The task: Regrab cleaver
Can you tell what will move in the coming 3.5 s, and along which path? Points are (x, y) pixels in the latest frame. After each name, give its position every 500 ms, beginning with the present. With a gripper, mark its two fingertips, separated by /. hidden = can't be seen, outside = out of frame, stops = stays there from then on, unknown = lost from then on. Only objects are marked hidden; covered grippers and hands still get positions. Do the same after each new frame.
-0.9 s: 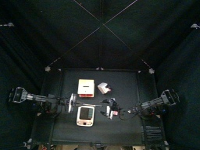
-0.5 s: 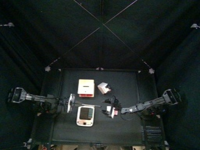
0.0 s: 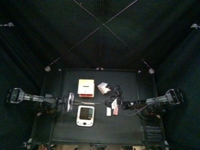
right gripper: (103, 101)/(104, 104) (107, 98)/(109, 102) (104, 100)/(105, 104) (101, 100)/(101, 105) (99, 99)/(99, 106) (99, 99)/(98, 106) (97, 100)/(97, 104) (96, 102)/(96, 104)

